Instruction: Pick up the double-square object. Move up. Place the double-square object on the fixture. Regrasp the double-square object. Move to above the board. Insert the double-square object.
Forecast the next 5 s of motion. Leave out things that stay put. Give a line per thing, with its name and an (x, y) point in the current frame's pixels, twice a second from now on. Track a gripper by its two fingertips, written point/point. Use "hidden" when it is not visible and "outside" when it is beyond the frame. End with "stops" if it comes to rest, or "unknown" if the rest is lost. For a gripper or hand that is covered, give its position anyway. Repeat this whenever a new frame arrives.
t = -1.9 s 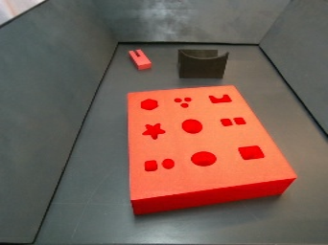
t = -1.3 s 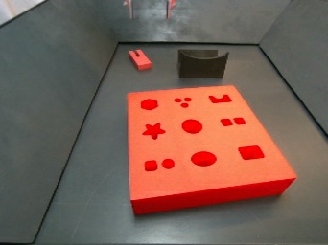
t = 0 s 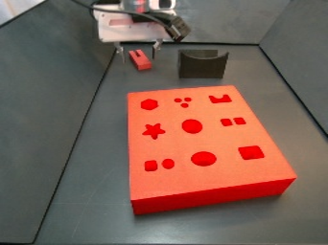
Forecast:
red double-square peg: (140, 59) (137, 60) (134, 59) (132, 57) (131, 47) (132, 38) (130, 18) (131, 5) (139, 1) (154, 2) (170, 4)
gripper: (153, 61)/(126, 63) (146, 65)/(130, 67) (142, 65)/(130, 66) (140, 64)/(128, 66) (140, 55)/(127, 56) (140, 41)/(127, 42) (139, 23)/(125, 24) (137, 2)/(122, 3) (149, 3)/(134, 4) (164, 4)/(148, 6) (179, 6)/(164, 8)

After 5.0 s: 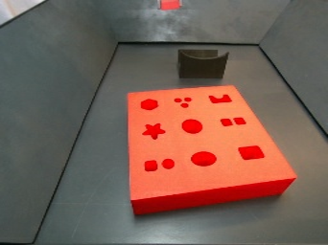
red double-square peg: (170, 4) (181, 4) (191, 6) (202, 9) (203, 24) (203, 39) (202, 54) (202, 59) stops
gripper: (179, 6)/(164, 8) (191, 6)/(175, 7) (202, 6)/(186, 7) (213, 6)/(197, 7) (214, 21)/(199, 21) (212, 46)/(198, 46) (212, 56)/(198, 55) (223, 49)/(192, 48) (229, 23)/(195, 23) (236, 4)/(198, 2) (236, 3)/outside

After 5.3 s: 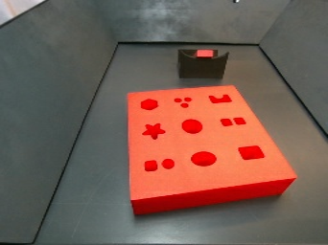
red double-square peg: (202, 60) (202, 60) (202, 60) (202, 60) (202, 60) (202, 60) (202, 60) (204, 48) (207, 27) (211, 7) hidden
gripper: (235, 3)/outside (233, 1)/outside outside outside outside (221, 19)/(188, 17) (217, 41)/(187, 41) (217, 55)/(187, 55) (210, 38)/(197, 40) (218, 5)/(203, 8) outside

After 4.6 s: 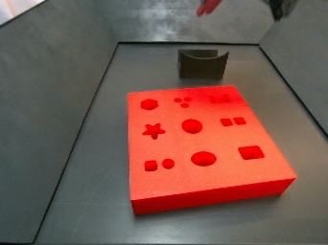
red double-square peg: (211, 3) hidden hidden hidden hidden hidden (195, 1) (208, 12) (229, 31) (250, 50) (263, 65)
gripper: outside/(204, 3) outside outside outside outside outside outside outside (248, 11)/(220, 11) (262, 42)/(236, 42) (274, 56)/(251, 57)

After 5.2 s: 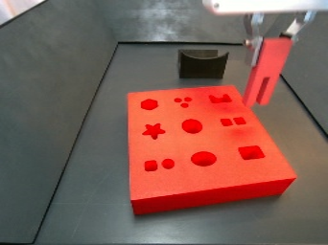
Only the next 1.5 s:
red double-square peg: (268, 71) (253, 94) (243, 96) (243, 105)
gripper: (276, 63)/(255, 65) (264, 85)/(245, 88) (252, 86)/(230, 87) (253, 97)/(232, 99)

